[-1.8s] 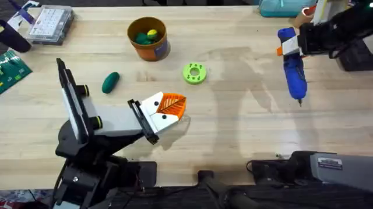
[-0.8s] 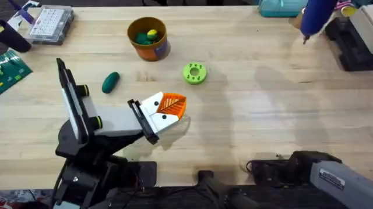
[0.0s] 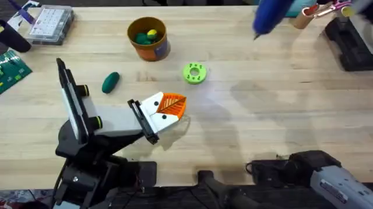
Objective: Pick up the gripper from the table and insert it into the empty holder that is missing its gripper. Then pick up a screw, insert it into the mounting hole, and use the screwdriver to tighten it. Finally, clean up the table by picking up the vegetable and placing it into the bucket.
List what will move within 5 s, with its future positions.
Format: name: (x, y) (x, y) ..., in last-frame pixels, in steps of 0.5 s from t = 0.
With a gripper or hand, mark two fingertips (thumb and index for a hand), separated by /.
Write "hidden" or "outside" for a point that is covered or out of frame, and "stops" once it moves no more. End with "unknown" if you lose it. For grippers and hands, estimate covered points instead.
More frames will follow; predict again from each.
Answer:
blue electric screwdriver: (276, 3) (206, 6) (165, 11) (143, 27) (137, 36) (135, 44) (130, 51) (130, 51) (130, 51) (130, 50) (132, 48)
robot's right gripper: outside outside outside (118, 13)/(119, 11) (118, 36)/(118, 34) (119, 49)/(119, 46) (115, 57)/(115, 55) (115, 57)/(115, 55) (116, 58)/(115, 55) (115, 57)/(115, 55) (118, 54)/(118, 52)

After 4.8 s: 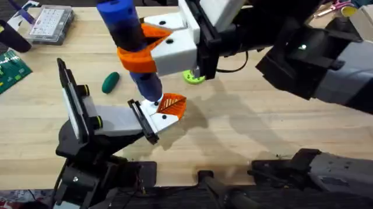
blue electric screwdriver: (132, 48) (132, 49) (132, 48) (133, 48) (133, 27) (155, 9) (198, 19) (217, 34) hidden hidden hidden
robot's right gripper: (118, 54)/(118, 52) (119, 55)/(119, 53) (118, 55)/(118, 52) (121, 58)/(121, 56) (106, 16)/(106, 13) outside (188, 14)/(189, 12) (210, 30)/(211, 29) stops

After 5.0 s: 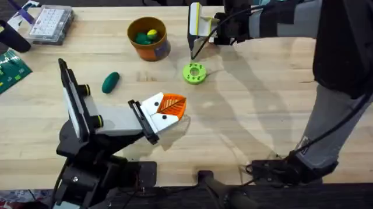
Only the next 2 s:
blue electric screwdriver: hidden hidden (238, 34) (261, 40) (268, 67)
human hand: outside outside outside (262, 62)/(271, 46) (264, 79)/(276, 64)

